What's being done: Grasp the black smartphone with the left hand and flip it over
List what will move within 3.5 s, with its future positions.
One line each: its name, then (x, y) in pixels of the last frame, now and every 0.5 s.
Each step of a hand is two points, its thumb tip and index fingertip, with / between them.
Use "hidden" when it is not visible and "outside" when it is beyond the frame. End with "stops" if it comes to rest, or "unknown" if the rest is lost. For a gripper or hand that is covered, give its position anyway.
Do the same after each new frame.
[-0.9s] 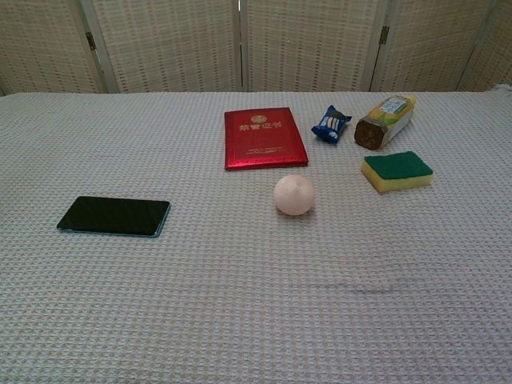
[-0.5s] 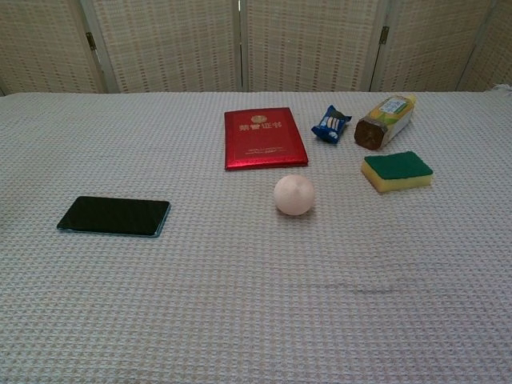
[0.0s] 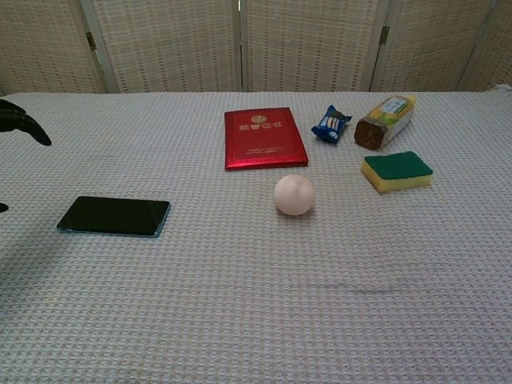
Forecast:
black smartphone with blue back: (115, 216) (115, 216) (115, 216) (115, 216) (113, 217) (112, 214) (117, 201) (129, 199)
left robot hand: (7, 208)/(50, 144) (84, 238)/(122, 184) (99, 240)/(130, 191) (106, 241)/(132, 196) (108, 239)/(130, 199) (114, 226)/(129, 205) (119, 202)/(133, 178) (118, 187)/(137, 175)

